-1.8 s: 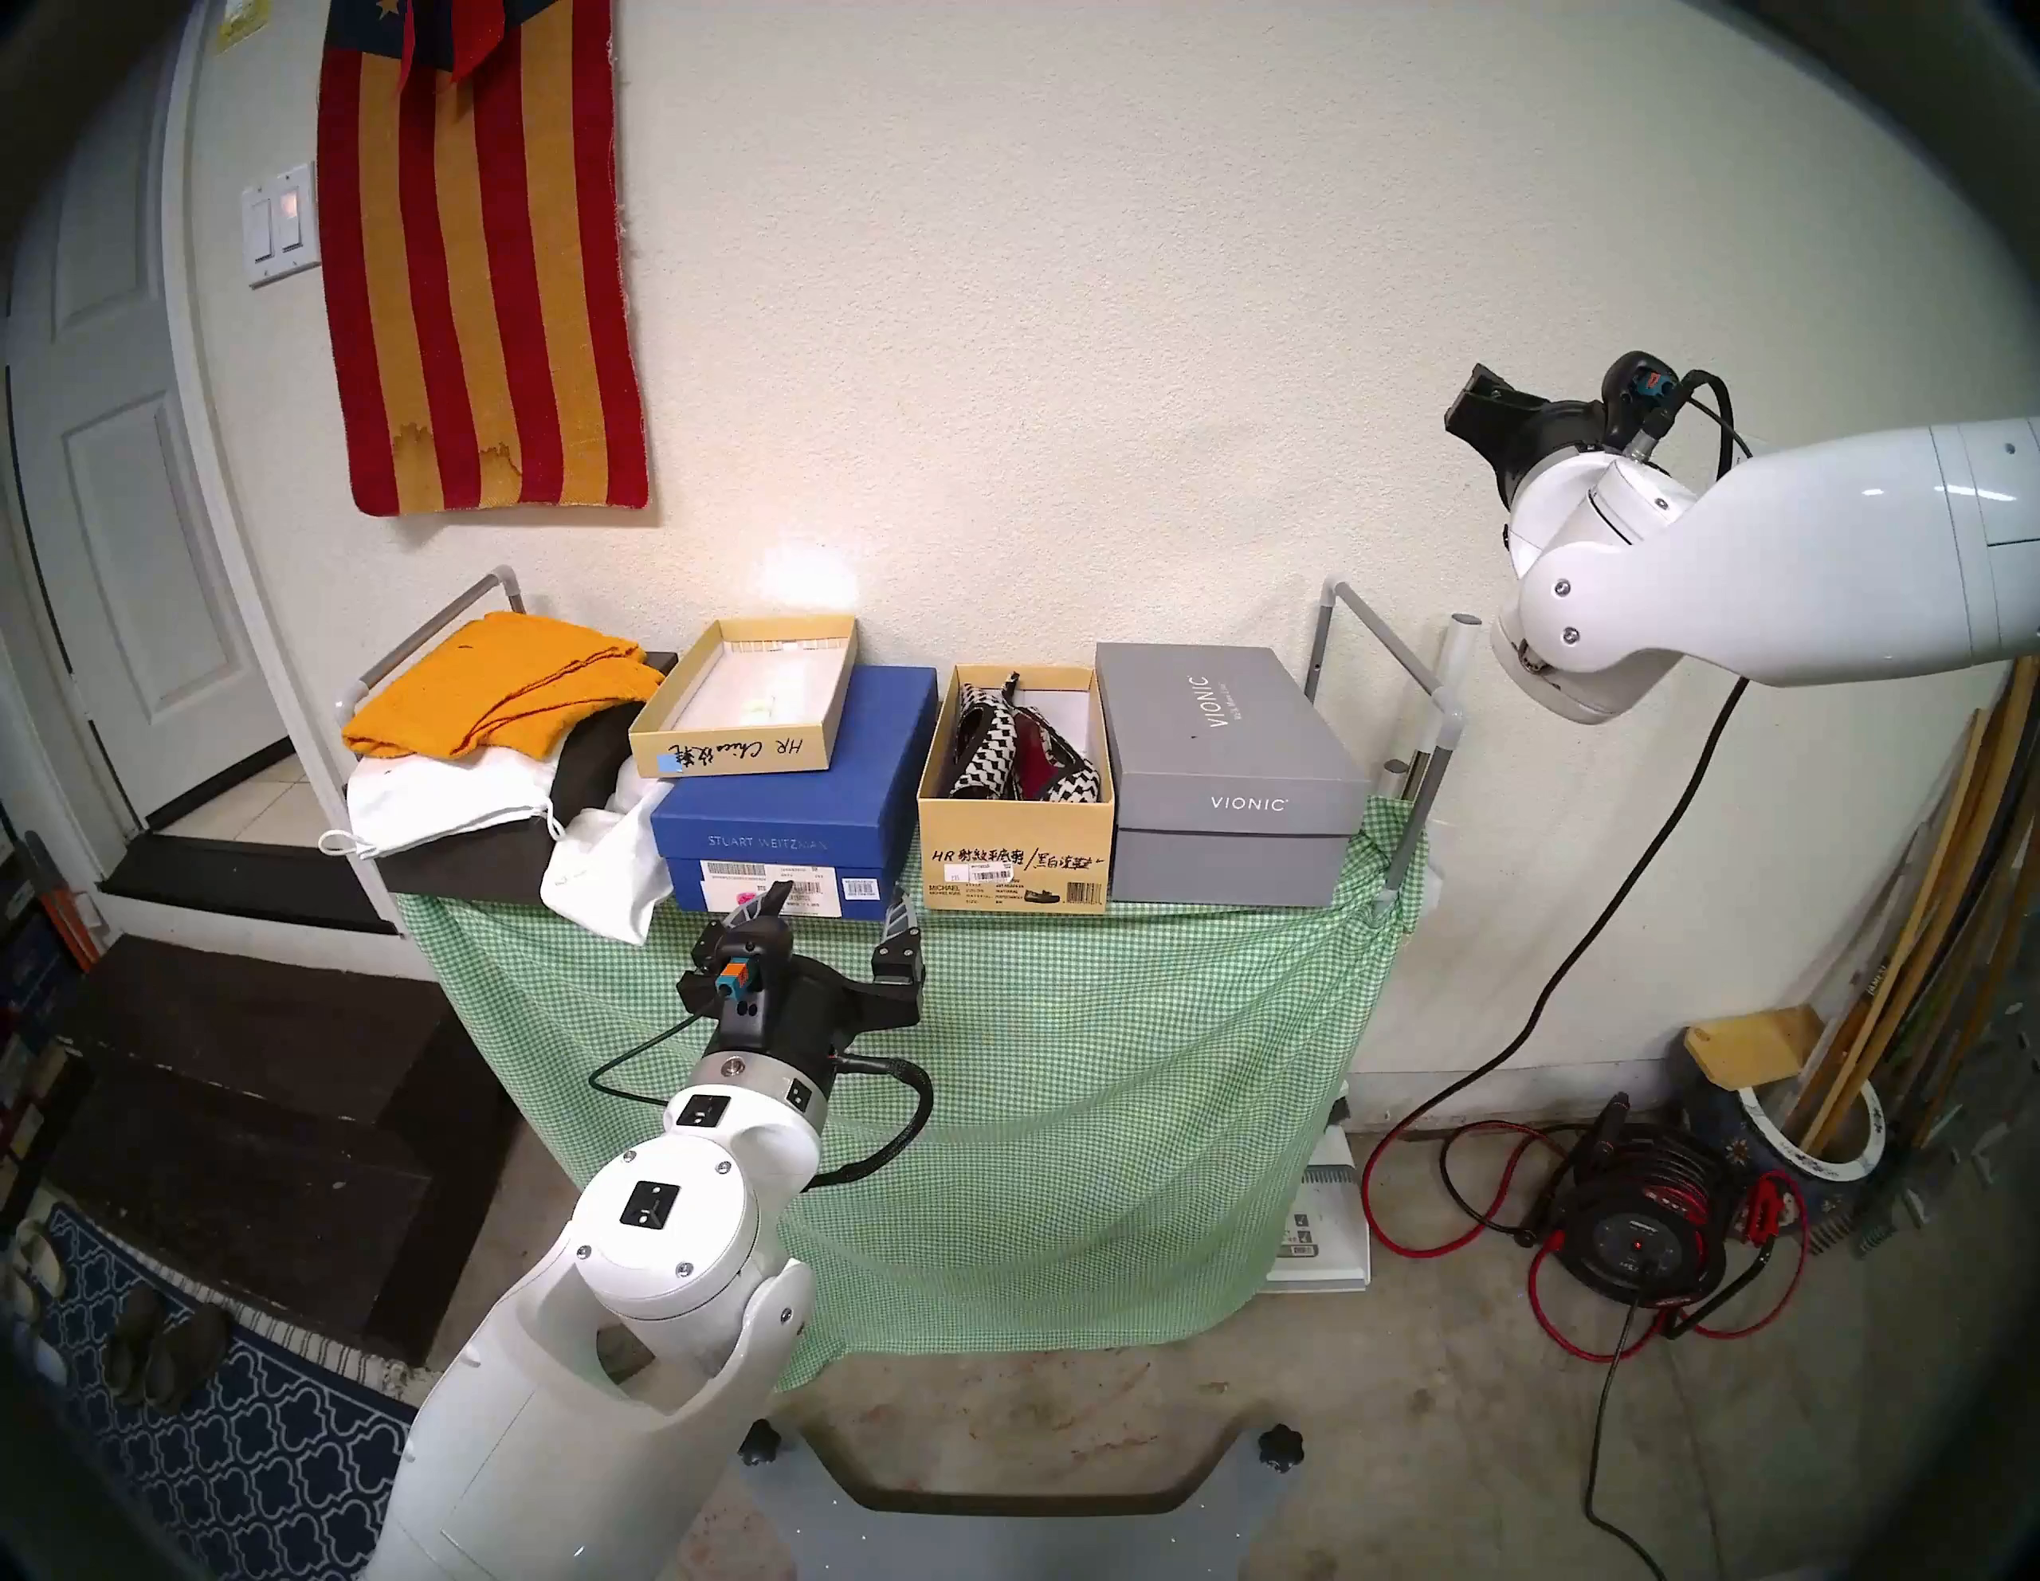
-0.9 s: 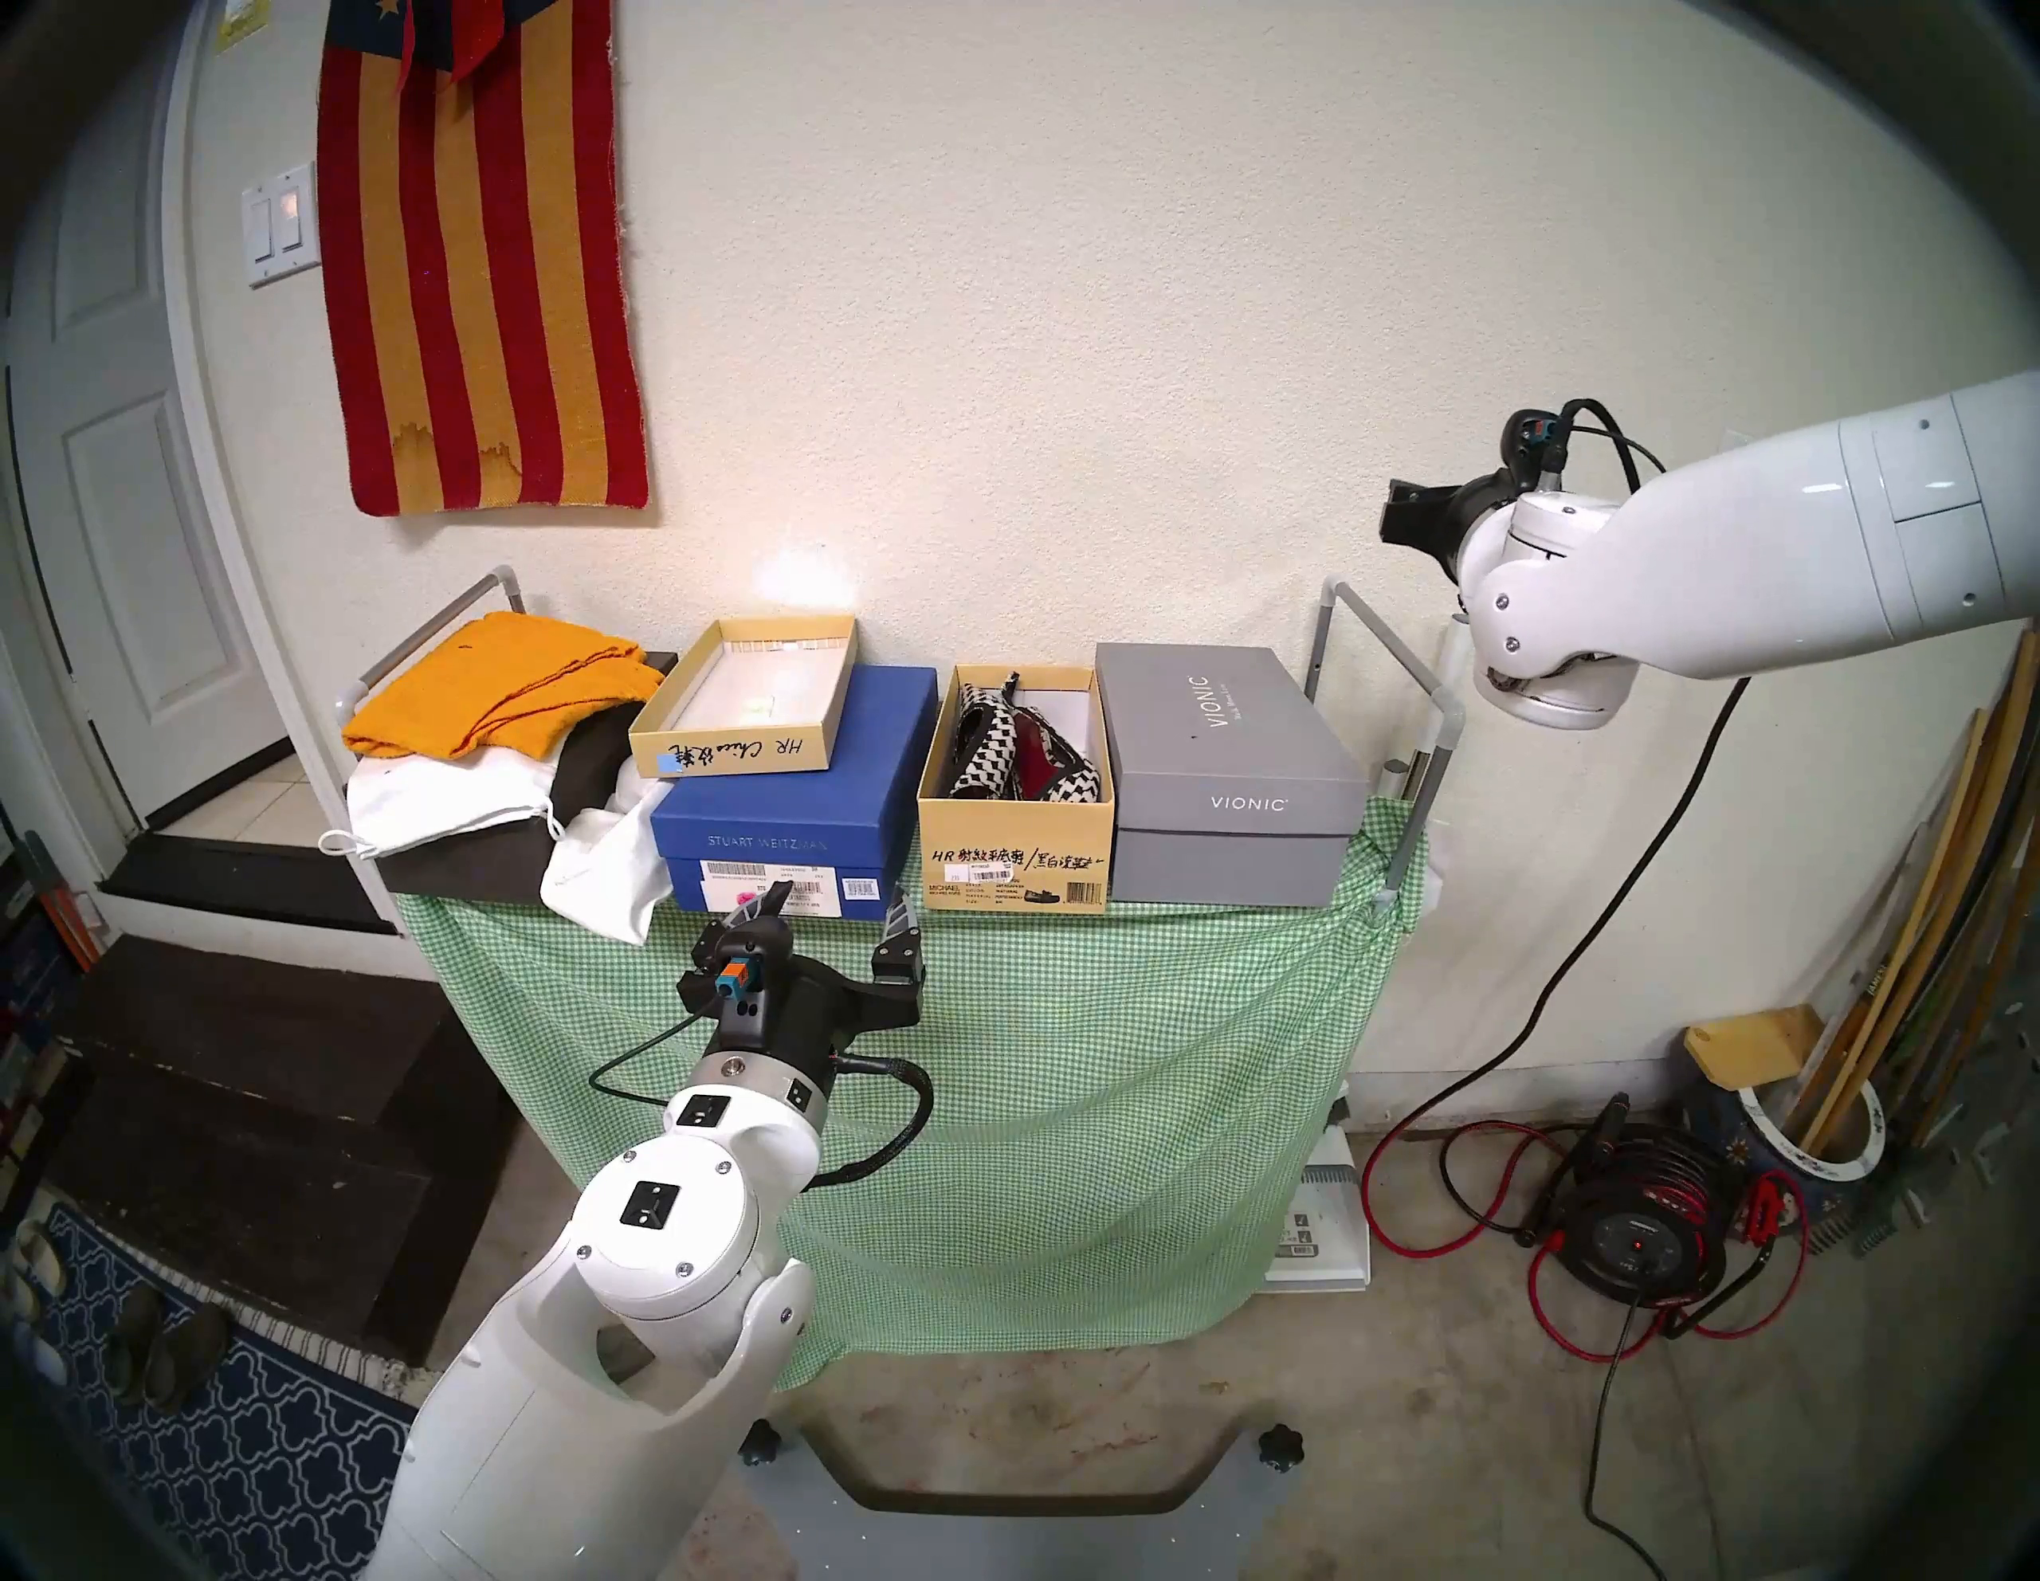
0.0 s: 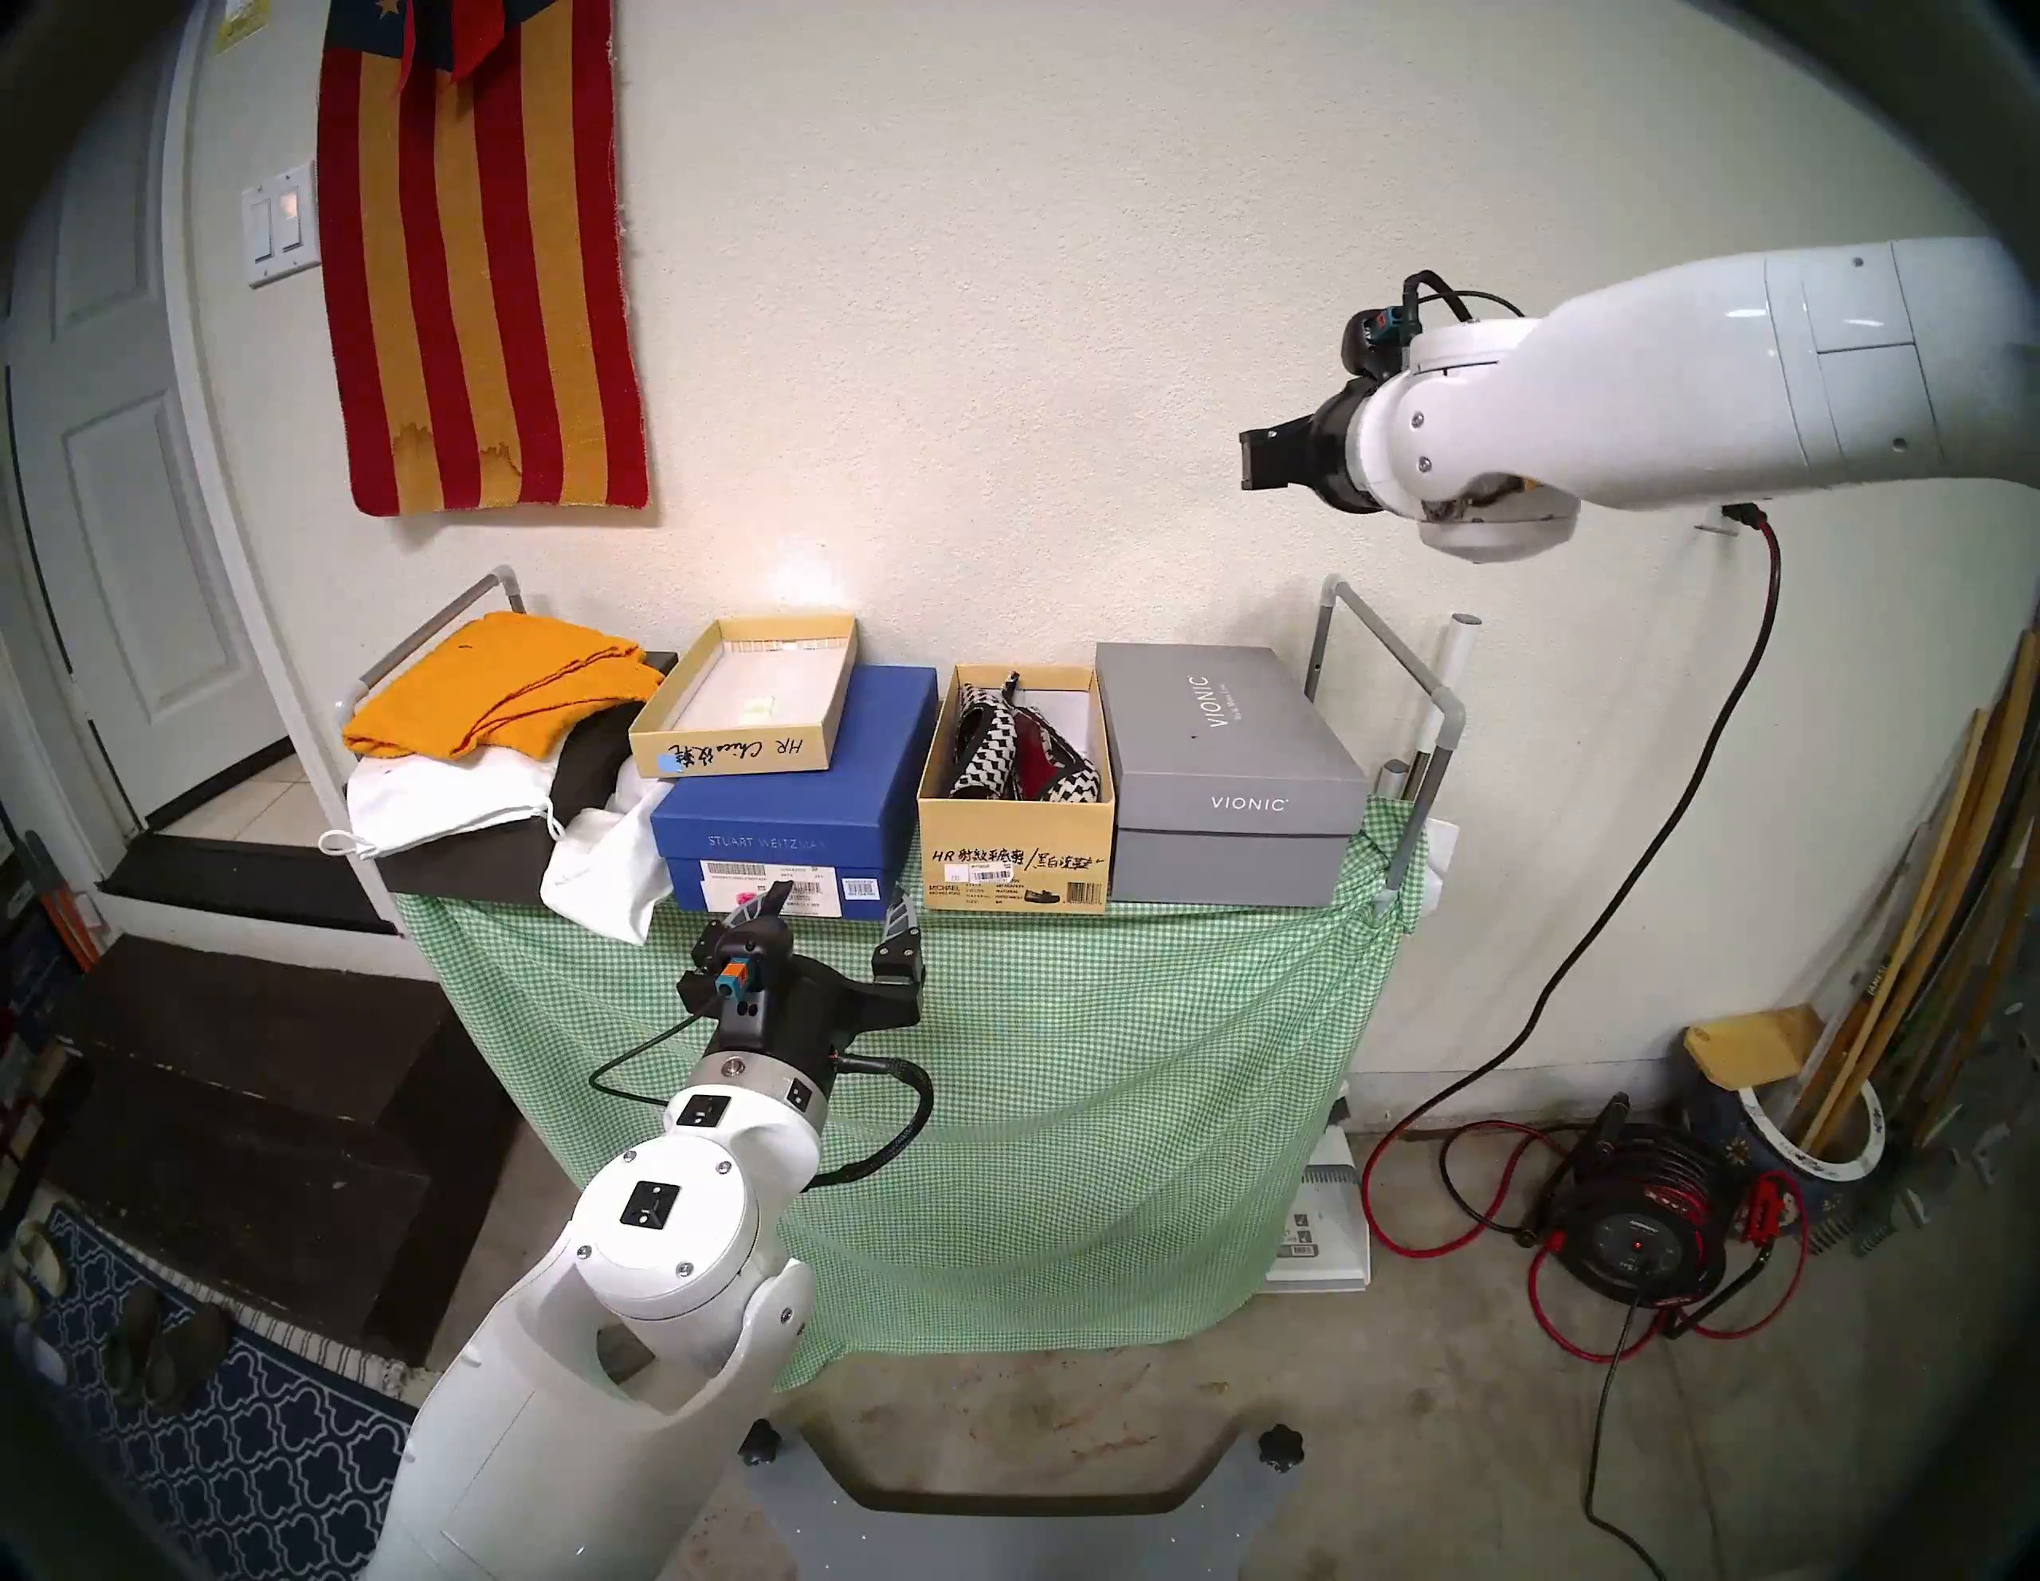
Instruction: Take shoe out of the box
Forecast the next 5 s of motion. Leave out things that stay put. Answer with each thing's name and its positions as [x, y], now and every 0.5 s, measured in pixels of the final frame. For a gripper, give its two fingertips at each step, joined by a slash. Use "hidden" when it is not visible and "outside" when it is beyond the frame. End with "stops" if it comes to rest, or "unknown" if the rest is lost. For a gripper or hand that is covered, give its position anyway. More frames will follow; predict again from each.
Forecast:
robot's right gripper: [1362, 448]/[1263, 455] [1290, 468]/[1197, 475] [1231, 495]/[1134, 504] [1216, 459]/[1126, 467] [1125, 541]/[1040, 544] [1053, 629]/[967, 638] [1068, 697]/[987, 722] [1086, 704]/[1009, 730] [1076, 717]/[1005, 754] [1064, 741]/[1002, 790] [1042, 757]/[998, 797]

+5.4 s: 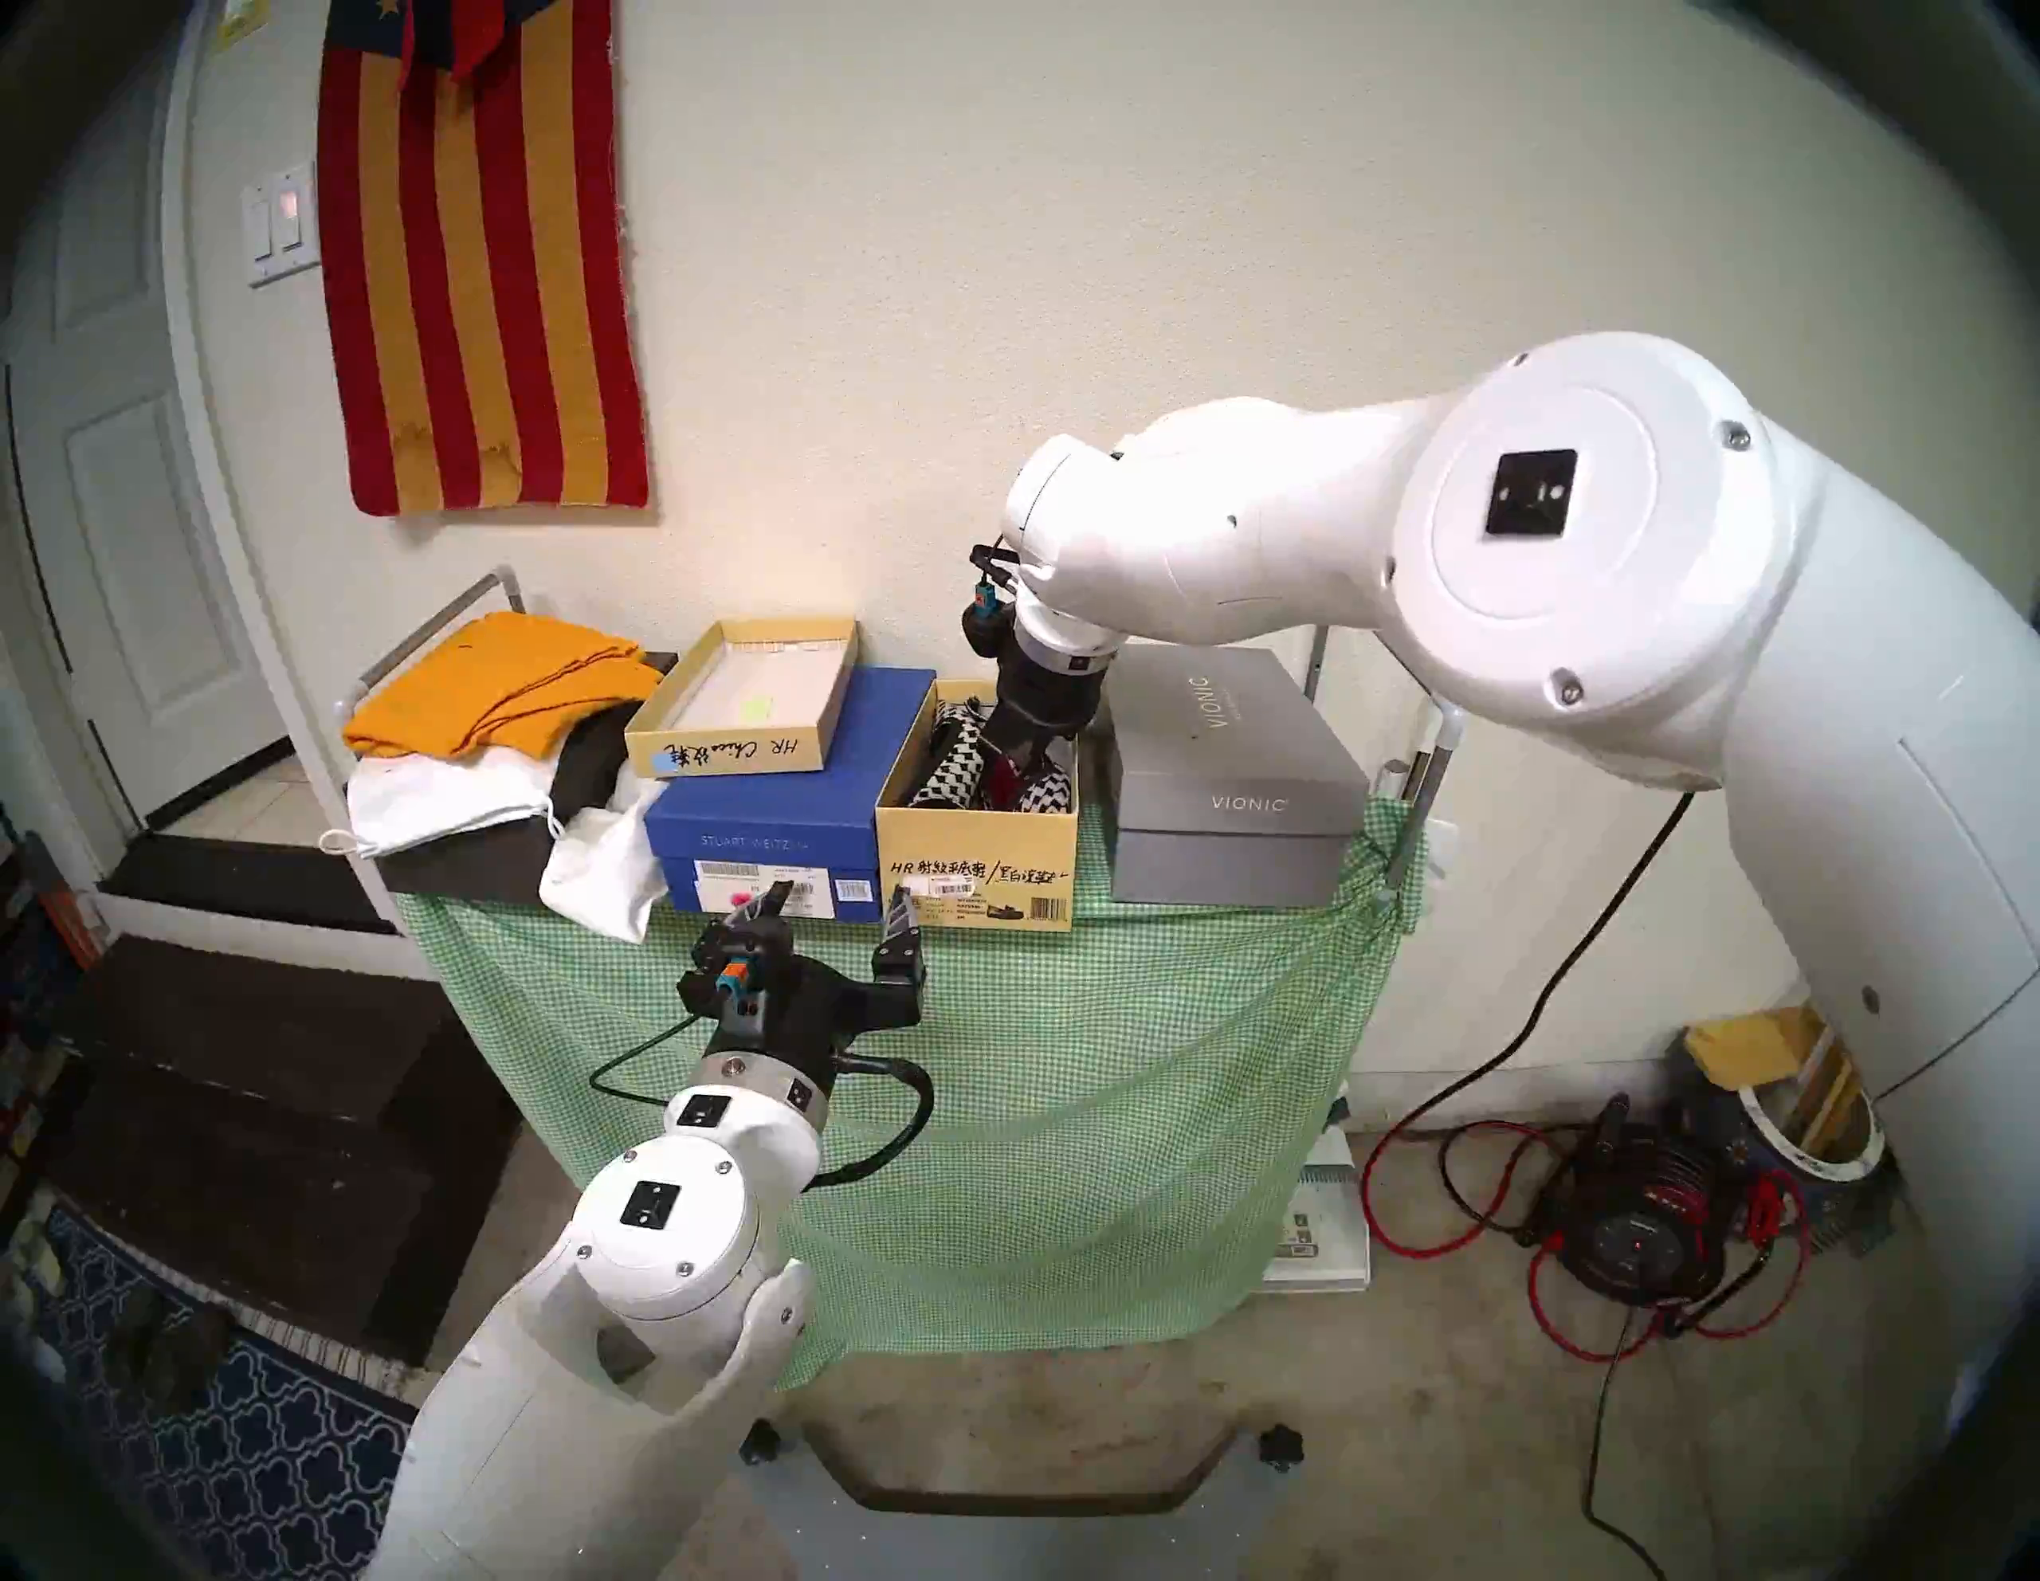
houndstooth high-heeled shoe: [1020, 775] [1023, 775] [1045, 755] [1023, 724] [1016, 730] [1025, 703] [1042, 675] [1089, 651] [1156, 621] [1183, 656] [1201, 679]
houndstooth high-heeled shoe: [953, 759] [953, 759] [969, 752] [950, 724] stops
open tan shoe box: [982, 810] [982, 810] [1014, 797] [994, 759] [990, 765] [992, 753] stops
robot's right gripper: [1047, 736]/[994, 788] [1024, 755]/[1022, 757] [1043, 728]/[1041, 730] [1024, 689]/[1022, 690] [1026, 689]/[1023, 689] [1003, 673]/[1000, 673] [1046, 637]/[1043, 637] [1102, 625]/[1100, 626] [1188, 571]/[1185, 571] [1211, 628]/[1208, 628] [1235, 653]/[1230, 653]

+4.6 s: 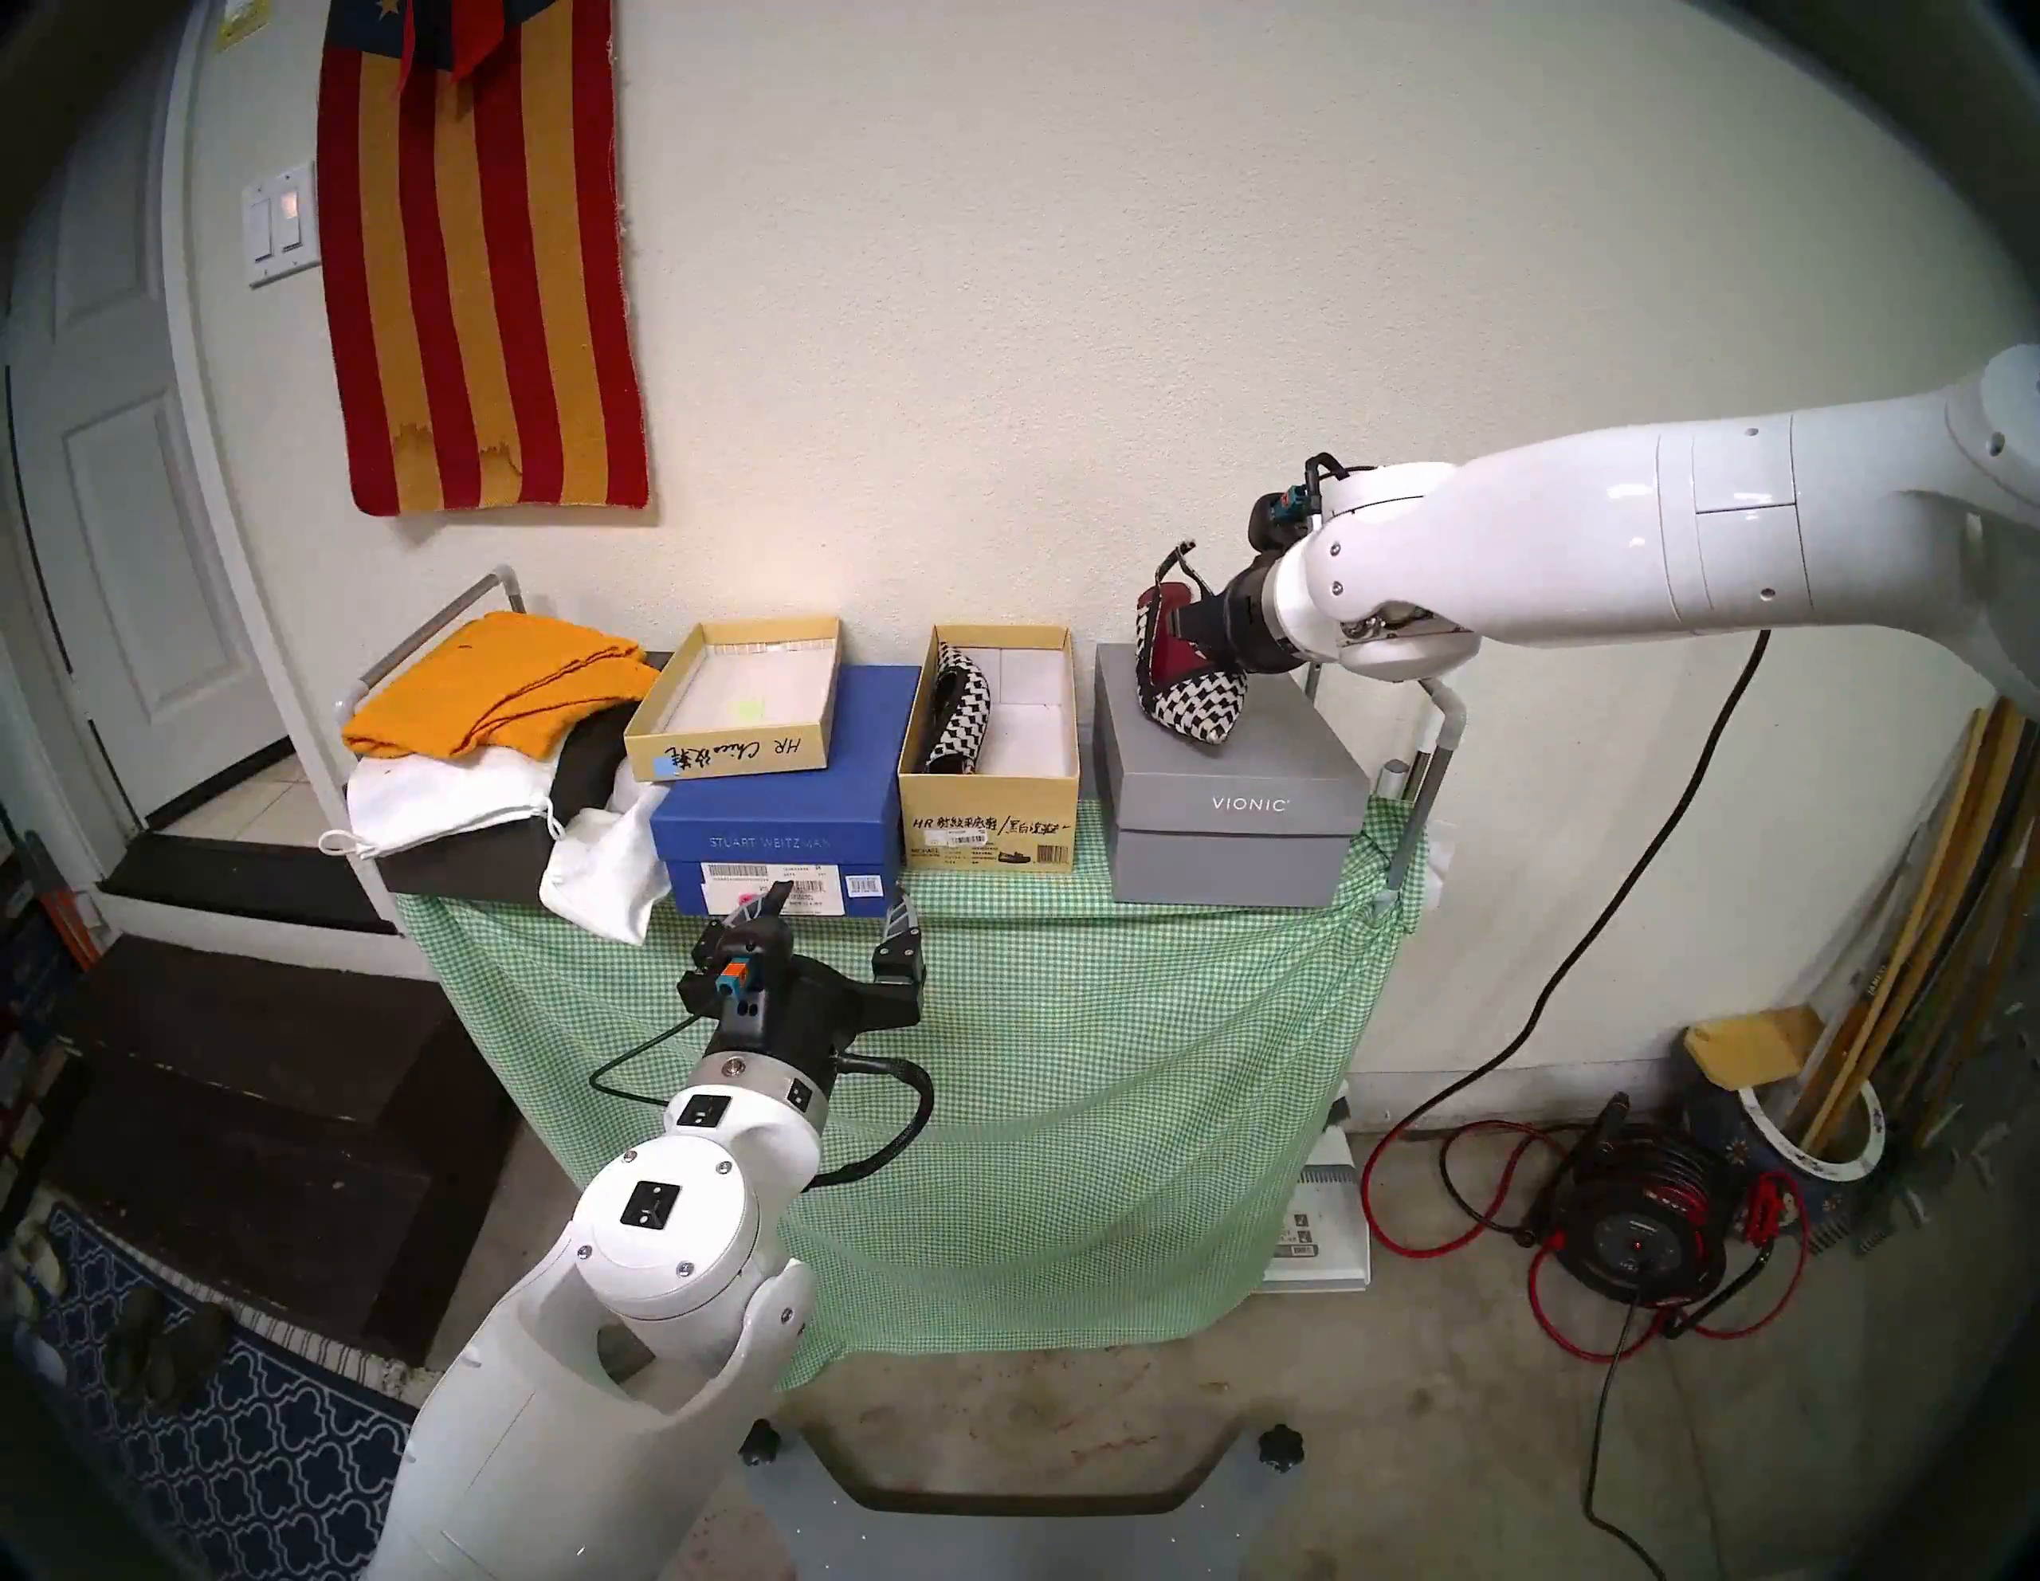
robot's left gripper: [790, 883]/[898, 885] [790, 883]/[898, 885] [790, 883]/[898, 885] [790, 883]/[898, 885] [790, 883]/[898, 885] [677, 780]/[791, 783] [592, 530]/[721, 556] [636, 493]/[753, 531] [764, 538]/[866, 580] [872, 561]/[966, 598] [940, 558]/[1030, 585]
robot's right gripper: [1216, 634]/[1213, 634] [1249, 656]/[1220, 658] [1290, 632]/[1202, 634] [1342, 551]/[1252, 535] [1418, 496]/[1330, 459] [1438, 499]/[1352, 456] [1446, 496]/[1361, 452] stops

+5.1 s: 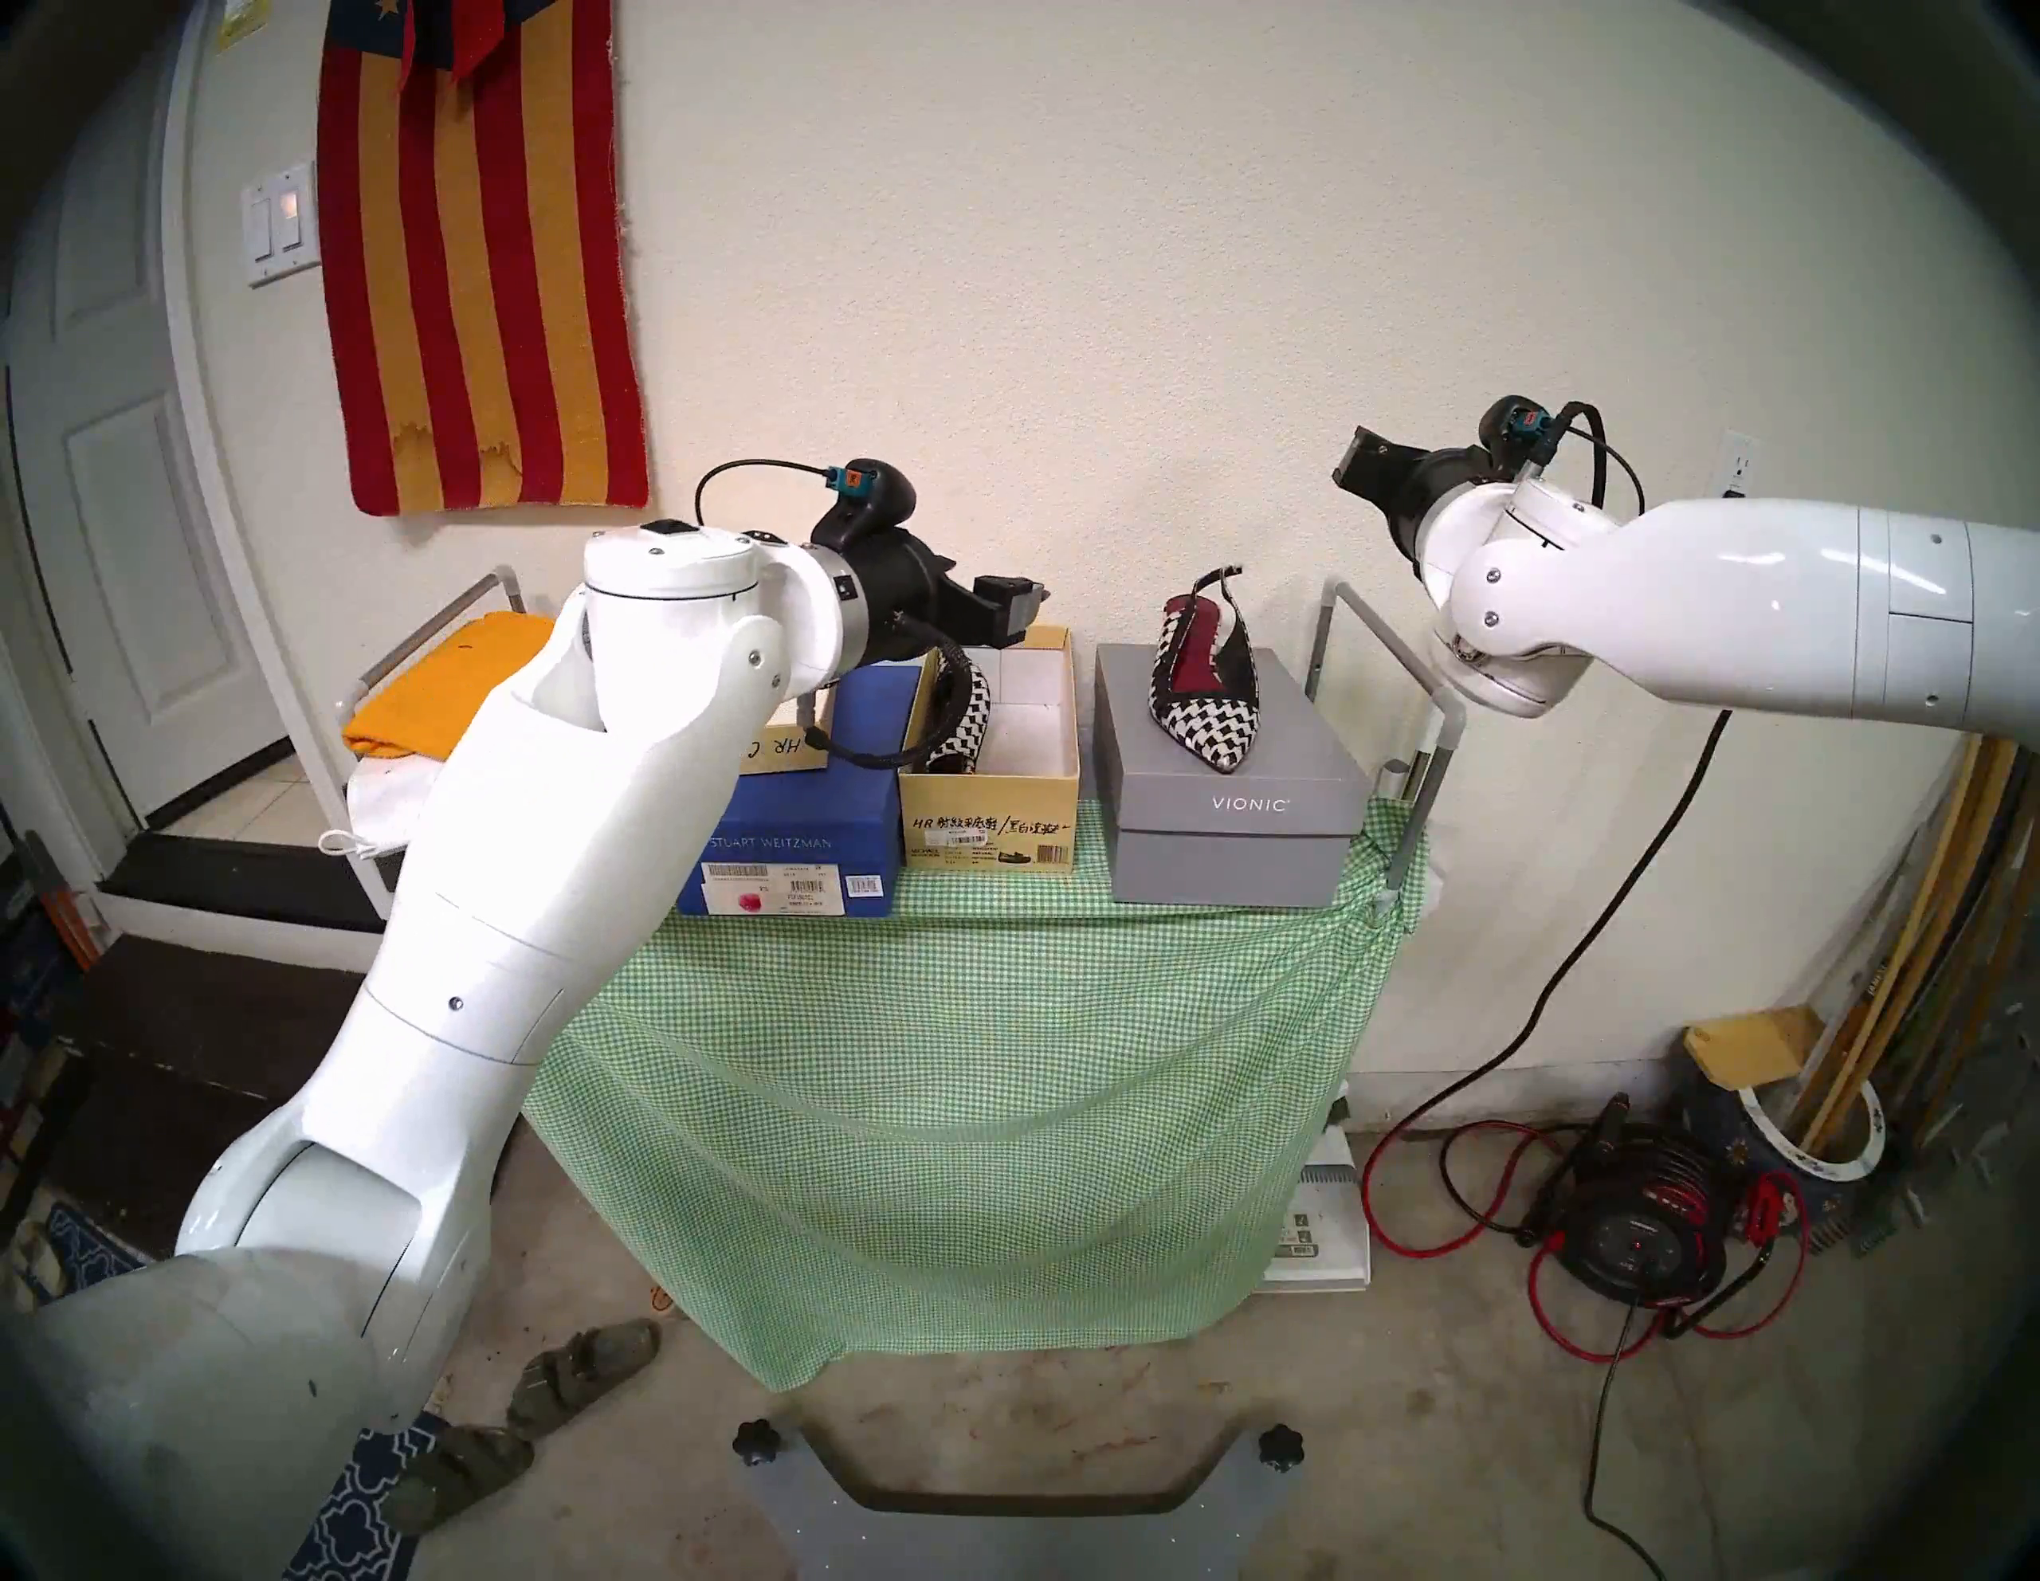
robot's left gripper: [951, 555]/[1041, 579] [965, 531]/[1052, 541] [984, 528]/[1072, 532] [960, 541]/[1045, 544] [977, 530]/[1064, 532] [979, 542]/[1066, 546] [976, 536]/[1066, 538] [965, 537]/[1057, 538] [922, 587]/[1015, 590] [909, 640]/[1001, 640] [889, 663]/[978, 654]

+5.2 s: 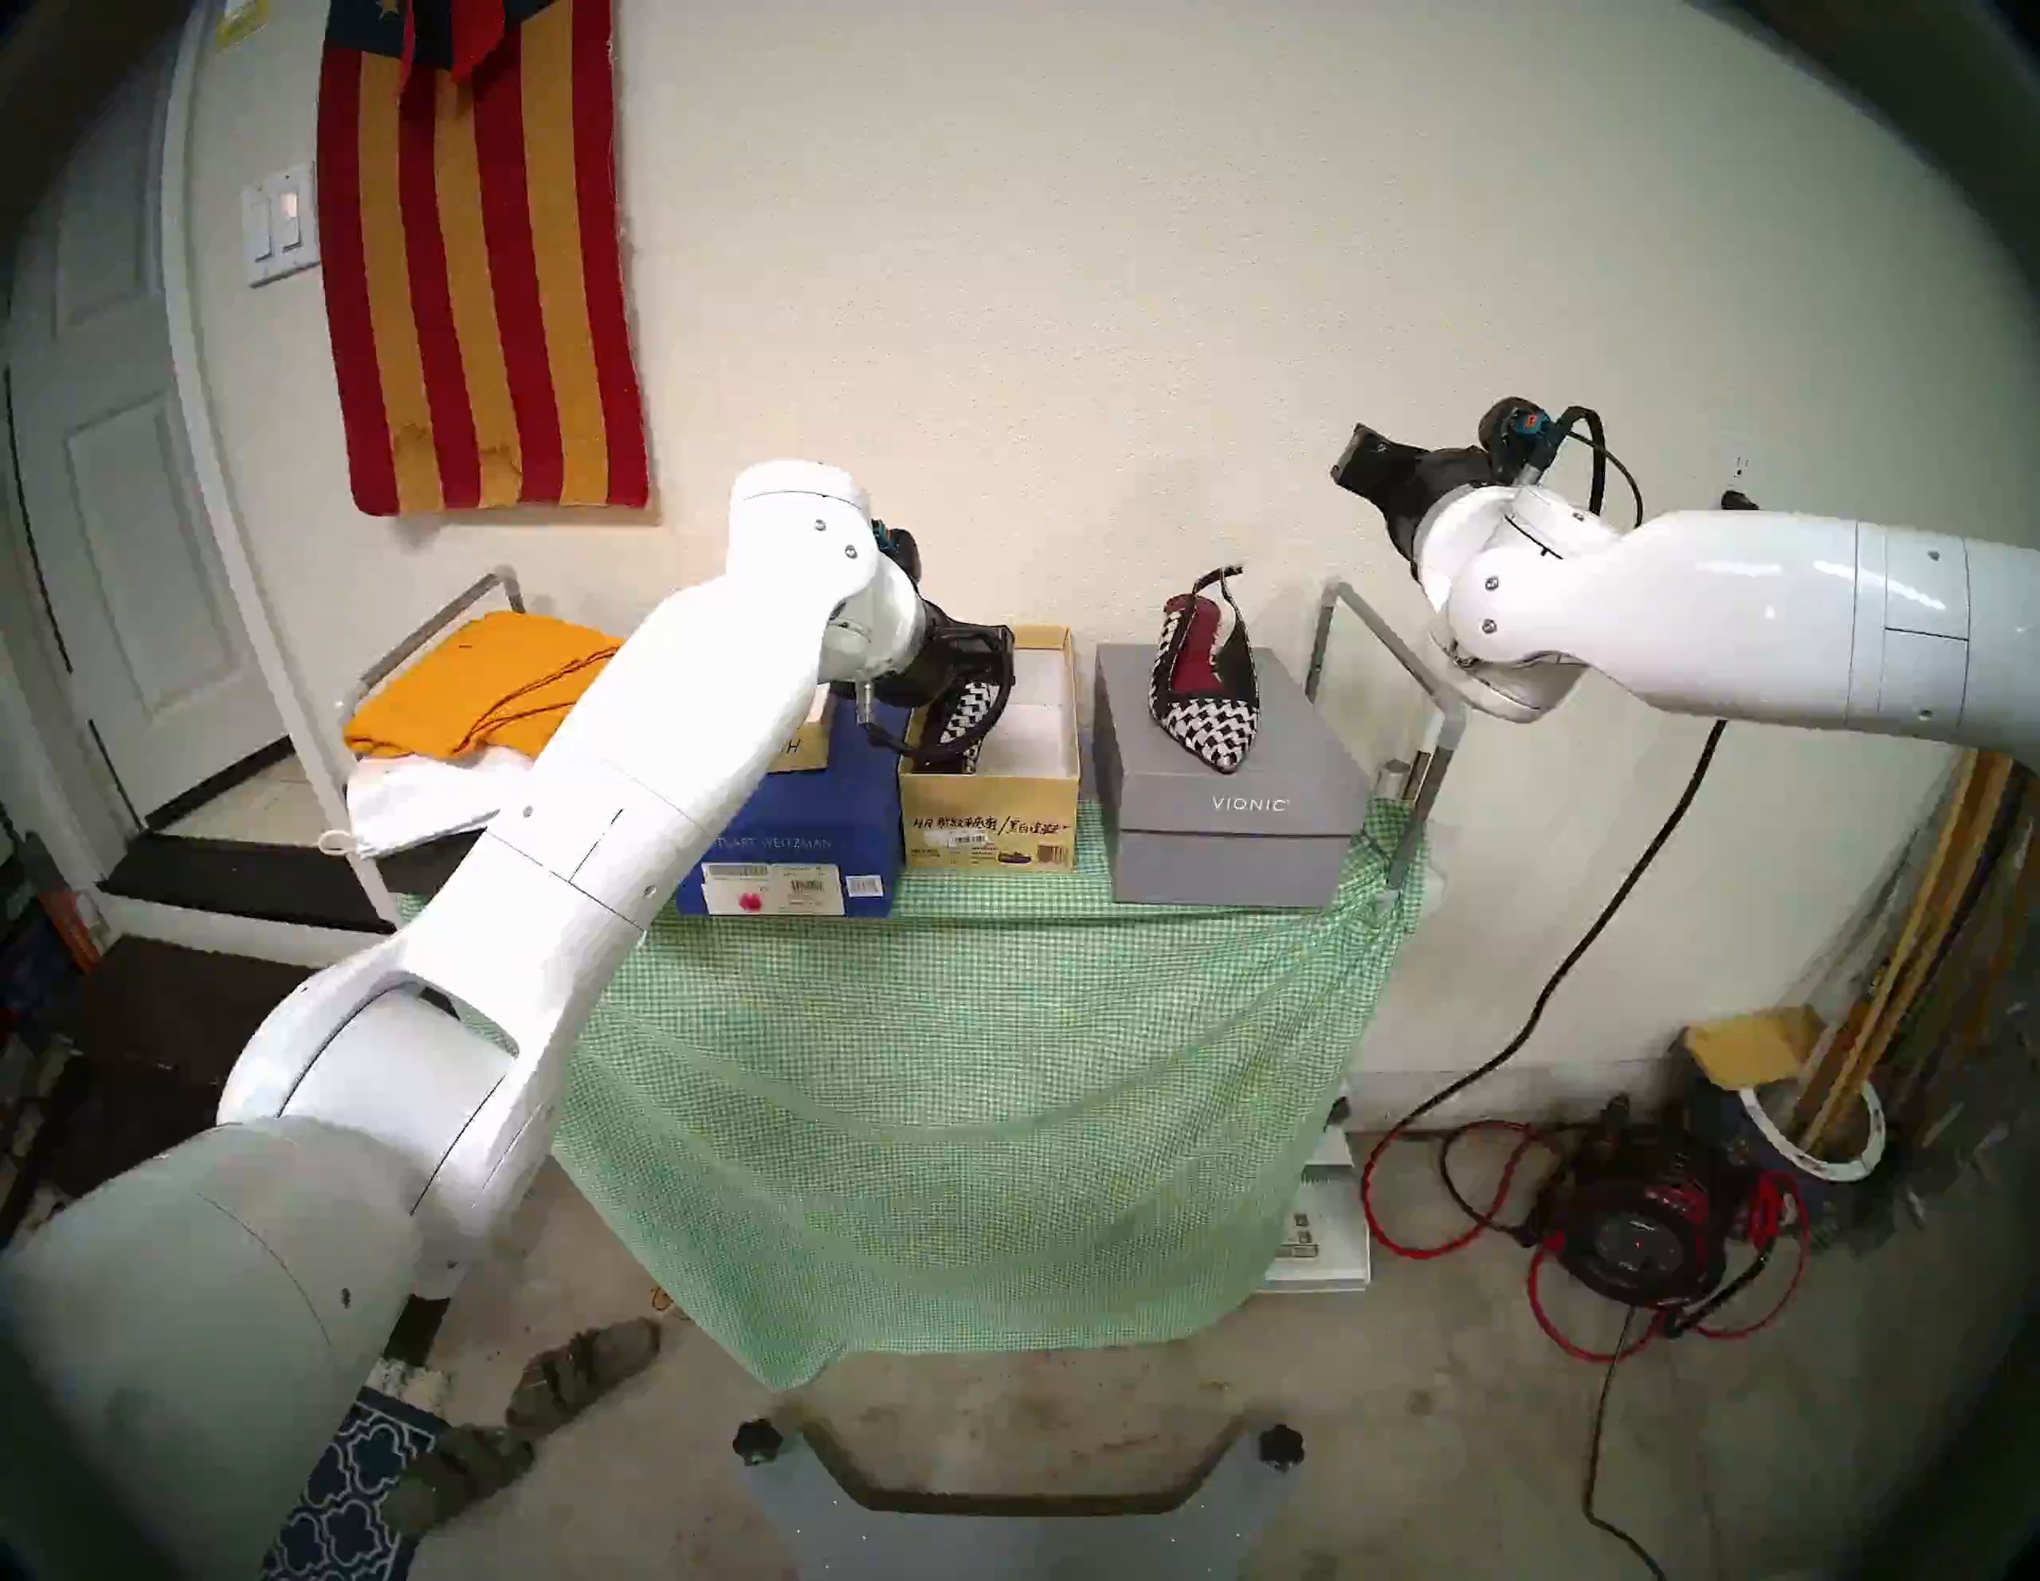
robot's left gripper: [907, 679]/[995, 670] [939, 711]/[1027, 702] [957, 736]/[1043, 725] [968, 732]/[1055, 731] [992, 704]/[1081, 714] [972, 695]/[1061, 708] [920, 710]/[1007, 722] [933, 721]/[1022, 732] [941, 751]/[1029, 760] [992, 754]/[1005, 756] [1015, 738]/[1029, 739]

